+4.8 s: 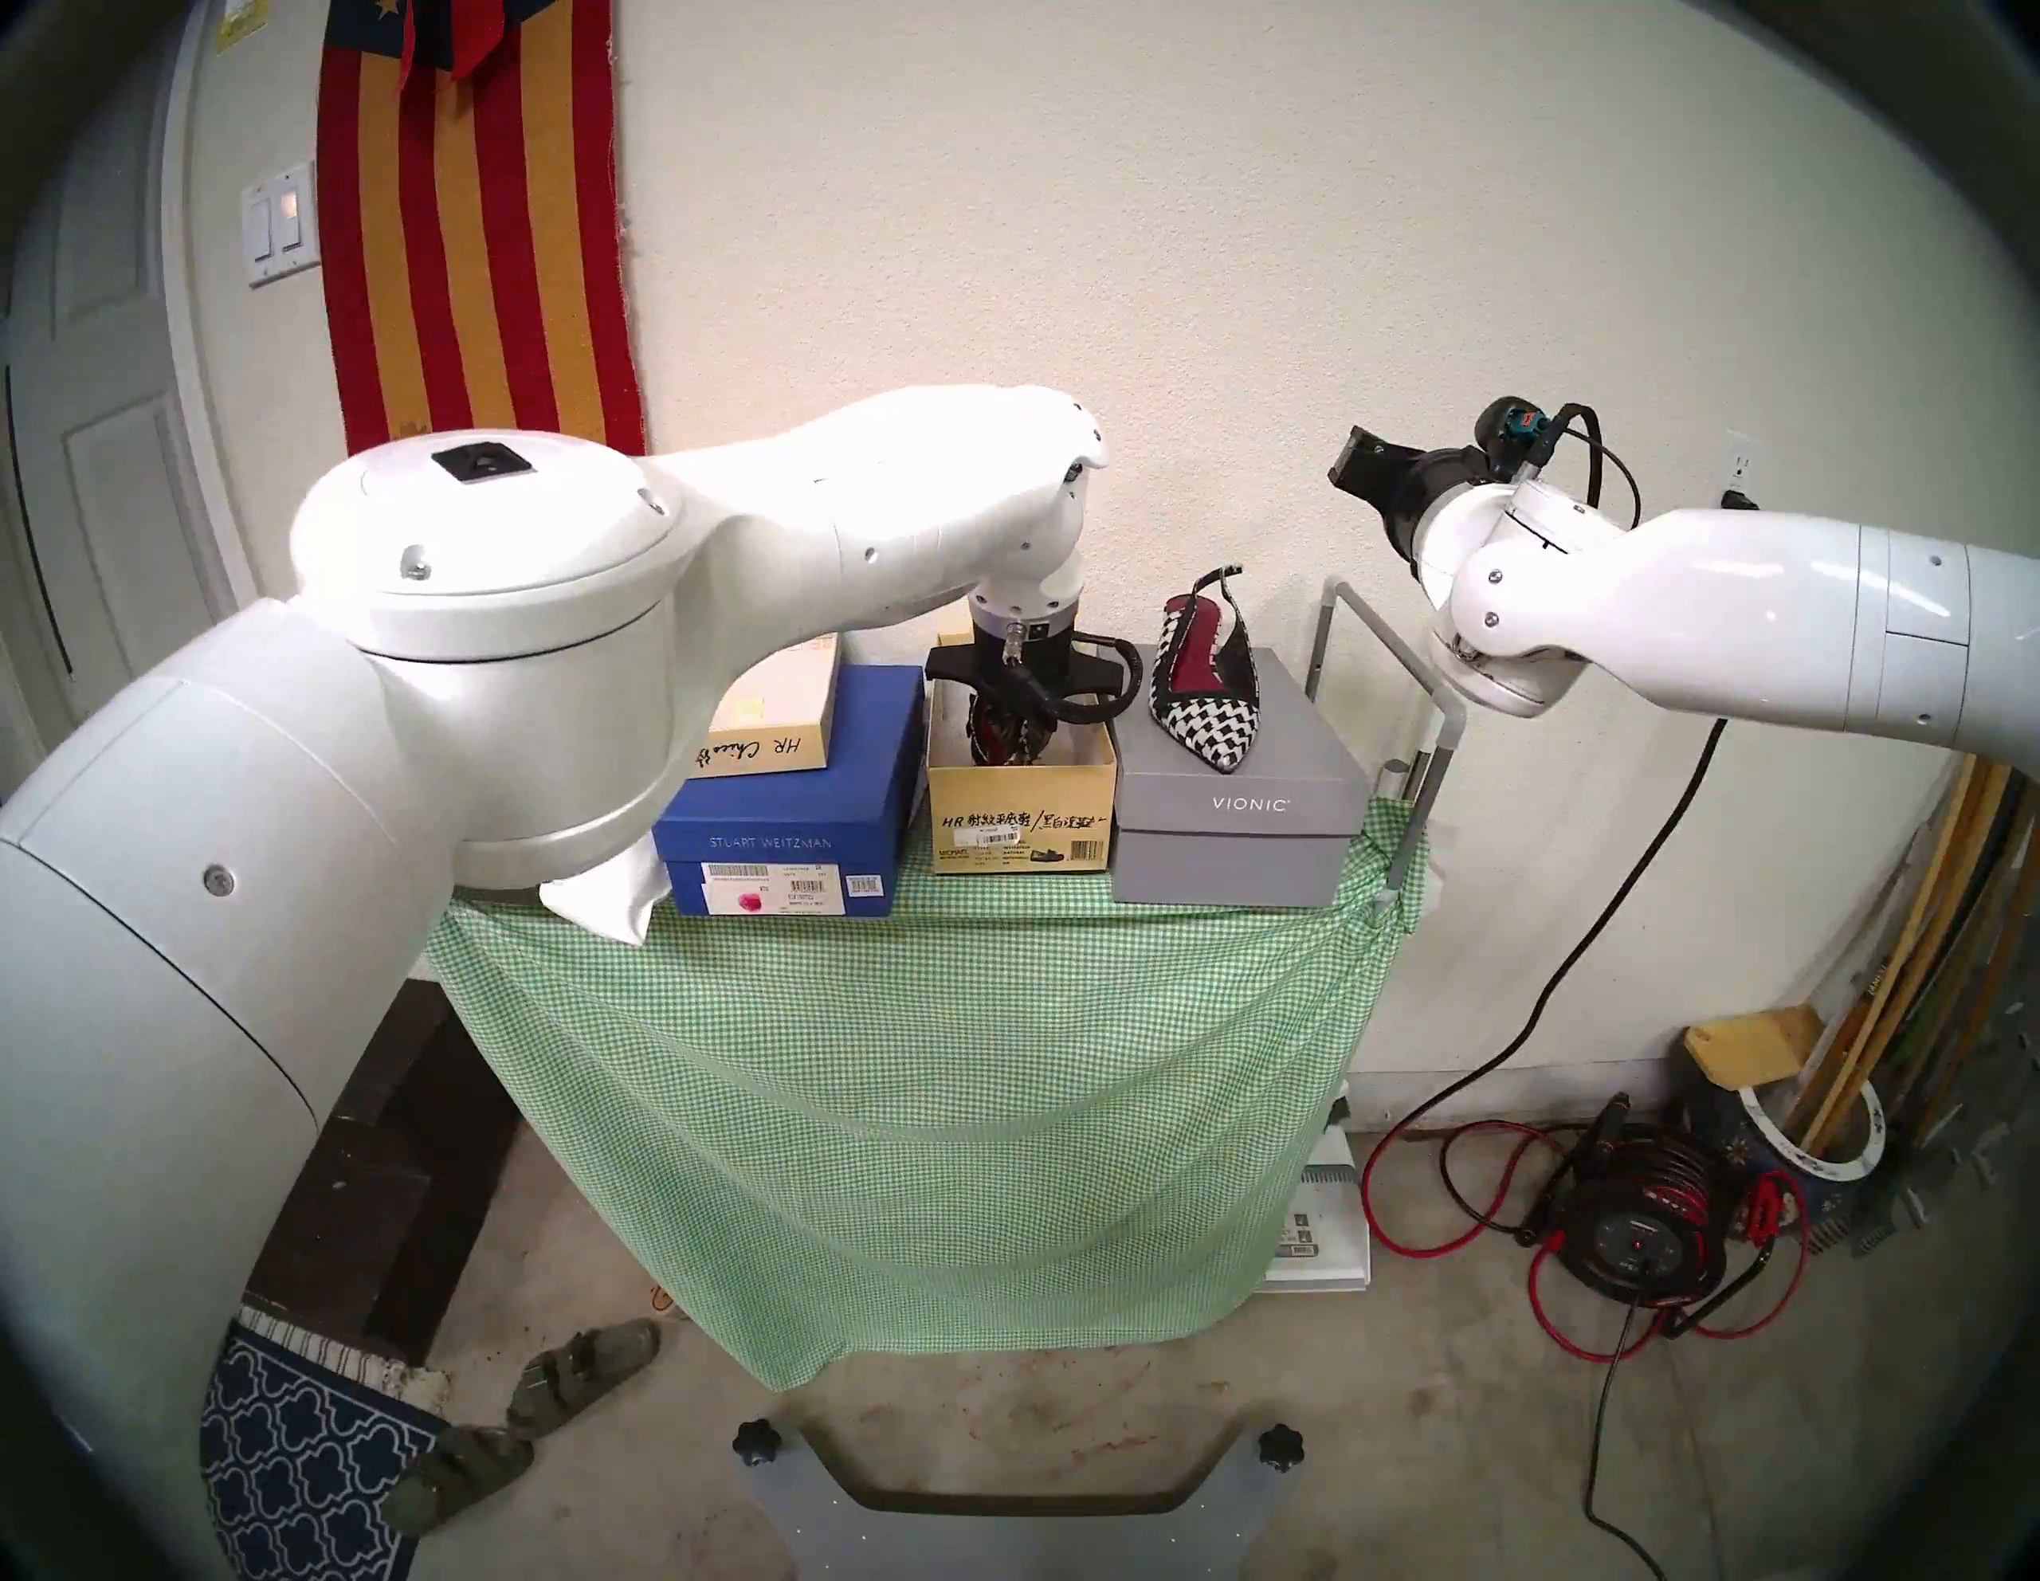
houndstooth high-heeled shoe: [1004, 717] [966, 720] [956, 698] [966, 650] [877, 587] [761, 579] [706, 592] [741, 638] [764, 659] [777, 664] [791, 668]
robot's left gripper: [1017, 746]/[1031, 747] [978, 727]/[991, 729] [968, 688]/[980, 690] [988, 632]/[1000, 634] [902, 562]/[914, 563] [760, 552]/[772, 552] [702, 566]/[713, 565] [755, 634]/[765, 633] [769, 647]/[783, 646] [721, 635]/[802, 629] [742, 575]/[842, 570]

